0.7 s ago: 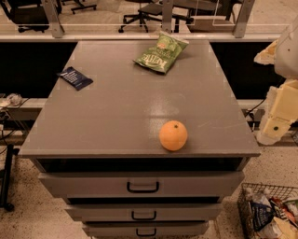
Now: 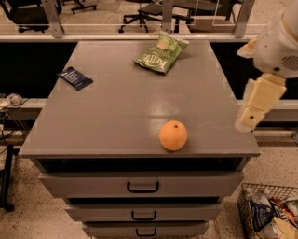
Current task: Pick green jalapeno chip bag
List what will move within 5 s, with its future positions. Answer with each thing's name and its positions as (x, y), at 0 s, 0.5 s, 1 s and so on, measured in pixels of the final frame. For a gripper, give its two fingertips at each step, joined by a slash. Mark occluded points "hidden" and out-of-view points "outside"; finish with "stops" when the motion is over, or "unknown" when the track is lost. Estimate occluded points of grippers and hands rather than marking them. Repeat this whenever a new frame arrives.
robot gripper: (242, 128)/(238, 53) (219, 116)/(222, 48) (197, 104)/(205, 42) (181, 97)/(197, 41) (163, 87)/(183, 40) (151, 77)/(174, 38) (150, 67)/(170, 35) (148, 62)/(168, 35) (148, 59)/(165, 36) (150, 56)/(161, 40) (154, 51)/(159, 40)

